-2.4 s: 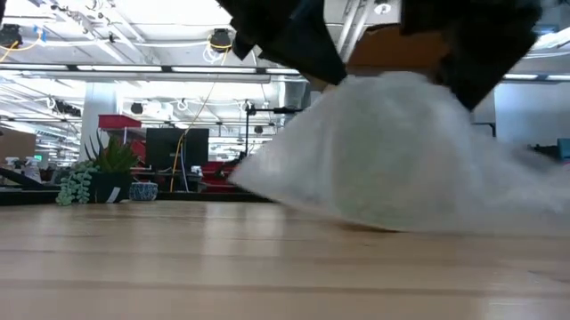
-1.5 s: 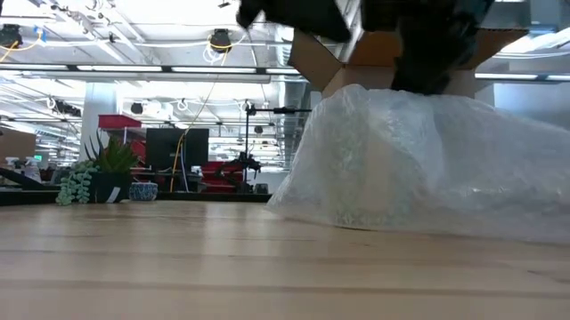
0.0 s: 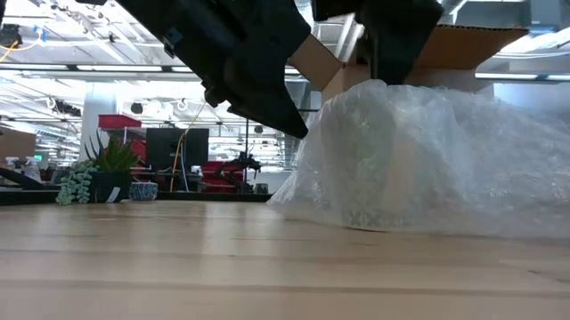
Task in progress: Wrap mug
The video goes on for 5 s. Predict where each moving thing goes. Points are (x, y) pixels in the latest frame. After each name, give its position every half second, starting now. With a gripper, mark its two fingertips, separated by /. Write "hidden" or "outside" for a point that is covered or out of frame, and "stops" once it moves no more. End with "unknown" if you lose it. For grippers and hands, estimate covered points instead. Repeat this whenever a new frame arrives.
left gripper: (302, 139)/(308, 131) (300, 141)/(306, 133) (298, 142)/(305, 135) (299, 141)/(305, 134) (299, 141)/(305, 133) (307, 132)/(313, 124) (318, 120)/(323, 112) (332, 107)/(340, 99) (339, 104)/(347, 96) (347, 101)/(354, 93) (354, 101)/(362, 91)
right gripper: (393, 102)/(381, 100) (394, 112)/(380, 108) (395, 120)/(379, 116) outside outside outside outside outside outside outside outside

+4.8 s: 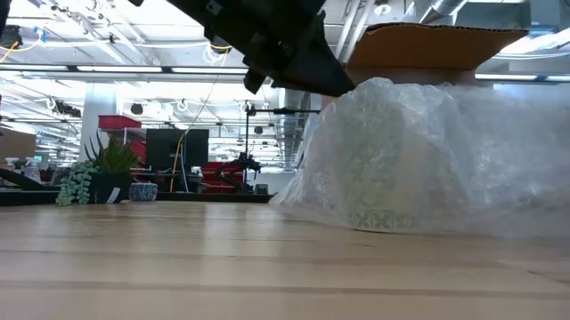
patterned ceramic mug: (383, 160) (394, 160) (399, 160) (400, 160) (402, 159) (402, 158) (401, 157) (399, 156) (398, 158) stops
clear bubble wrap sheet: (435, 158) (436, 151) (434, 147) (429, 147) (424, 146) (420, 146) (417, 145) (413, 145) (412, 148) stops
left gripper: (351, 100)/(358, 91) (360, 104)/(368, 91) (366, 104)/(375, 90) (371, 101)/(380, 87) (377, 98)/(385, 84) (384, 94)/(393, 80) (394, 89)/(403, 76) (404, 84)/(413, 72) (431, 44)/(443, 32) (460, 57)/(473, 43) (467, 83)/(479, 69)
right gripper: outside (484, 108)/(480, 100) (479, 107)/(475, 97) (473, 104)/(466, 93) (466, 101)/(458, 89) (461, 97)/(452, 85) (457, 94)/(448, 81) (454, 90)/(445, 78) (460, 92)/(452, 79) (464, 95)/(455, 82) (471, 99)/(454, 82)

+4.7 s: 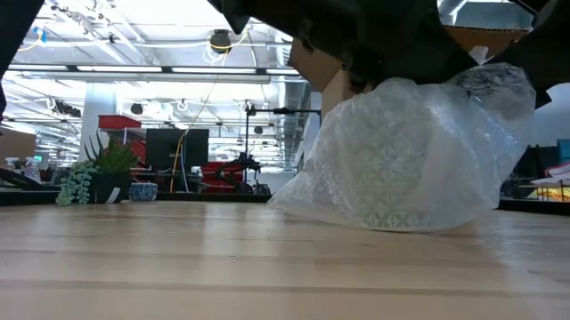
patterned ceramic mug: (397, 160) (397, 160) (396, 160) (398, 158) (391, 157) (404, 157) (422, 157) (446, 154) (471, 154) (481, 154) (479, 152)
clear bubble wrap sheet: (412, 152) (417, 151) (427, 150) (441, 137) (445, 126) (452, 127) (455, 135) (451, 148) (468, 148) (478, 148) (477, 151)
left gripper: (468, 83)/(481, 68) (466, 83)/(478, 69) (472, 85)/(481, 75) (452, 80)/(476, 64) (419, 45)/(438, 22) (389, 110)/(404, 90) (369, 181)/(380, 166) (381, 158)/(401, 149) (402, 161)/(427, 152) (425, 155)/(447, 145) (430, 135)/(451, 123)
right gripper: (463, 96)/(453, 84) (476, 101)/(454, 81) (545, 66)/(533, 56) (537, 59)/(527, 46) (501, 105)/(493, 94) (505, 115)/(494, 103) (512, 114)/(497, 99) (512, 120)/(495, 103) (524, 117)/(507, 101) (521, 126)/(502, 111) (511, 145)/(491, 130)

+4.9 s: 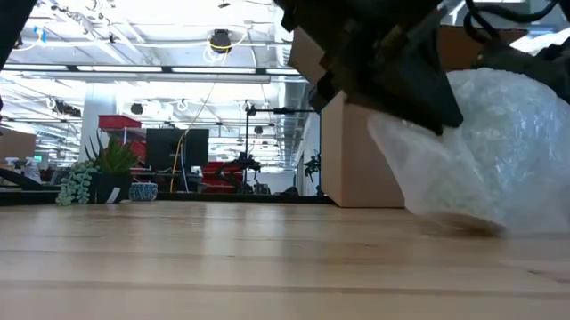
patterned ceramic mug: (482, 151) (466, 157) (459, 158) (455, 157) (464, 148) (470, 143) (472, 143) (489, 149) (515, 158) (528, 164) (531, 165)
clear bubble wrap sheet: (481, 149) (462, 157) (455, 155) (455, 149) (466, 137) (471, 134) (475, 137) (487, 142) (505, 147) (517, 147) (520, 149)
left gripper: (440, 135)/(461, 123) (389, 134)/(409, 124) (435, 117)/(458, 106) (490, 103)/(516, 91) (485, 114)/(510, 102) (478, 81)/(501, 68) (430, 64)/(444, 51) (405, 74)/(422, 57) (447, 76)/(481, 50) (475, 62)/(507, 44) outside
right gripper: (510, 144)/(491, 129) (512, 147)/(492, 133) (509, 130)/(491, 116) (507, 108)/(490, 96) (510, 88)/(493, 76) (511, 83)/(494, 71) (517, 86)/(501, 74) (528, 89)/(511, 77) (537, 89)/(520, 77) (546, 81)/(529, 71) (536, 80)/(519, 69)

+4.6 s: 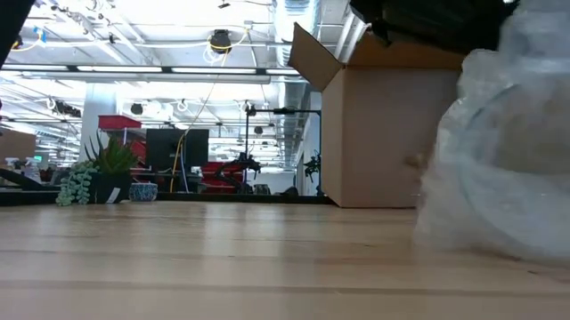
patterned ceramic mug: (531, 165) (531, 165) (530, 164) (530, 164) (525, 166) (521, 168) (517, 170) (518, 168) (515, 166) stops
clear bubble wrap sheet: (519, 148) (520, 150) (520, 152) (521, 154) (517, 150) (512, 146) (507, 155) (512, 151) (512, 152) (504, 159) (506, 163)
left gripper: (481, 60)/(512, 43) outside outside outside outside outside (388, 69)/(407, 55) (422, 71)/(452, 52) (441, 76)/(477, 54) (438, 83)/(472, 63) (432, 82)/(465, 64)
right gripper: (548, 80)/(531, 69) (533, 79)/(516, 69) (519, 79)/(501, 68) (504, 78)/(485, 68) outside outside (522, 68)/(495, 55) (536, 68)/(505, 53) (546, 77)/(506, 56) (547, 98)/(496, 66) (544, 109)/(490, 76)

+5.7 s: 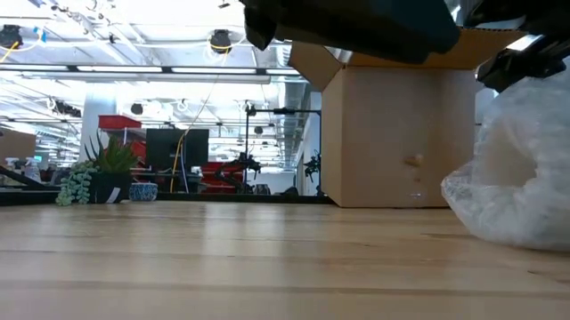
patterned ceramic mug: (543, 167) (545, 164) (547, 160) (543, 158) (532, 156) (521, 155) (517, 153) (518, 163) (517, 161) (515, 151) (513, 142)
clear bubble wrap sheet: (530, 163) (533, 159) (536, 155) (534, 150) (526, 142) (517, 135) (512, 135) (504, 153) (501, 152) (502, 139) (503, 125)
left gripper: (419, 64)/(453, 47) (468, 103)/(496, 88) (518, 143)/(539, 130) (533, 154)/(552, 142) (497, 125)/(520, 111) (461, 95)/(488, 80) (448, 59)/(472, 41) (365, 54)/(381, 40) (353, 61)/(373, 53) (388, 78)/(420, 75) (423, 94)/(467, 97)
right gripper: (531, 107)/(492, 87) (535, 104)/(498, 88) (538, 101)/(504, 88) (541, 99)/(508, 89) outside outside outside outside outside outside outside

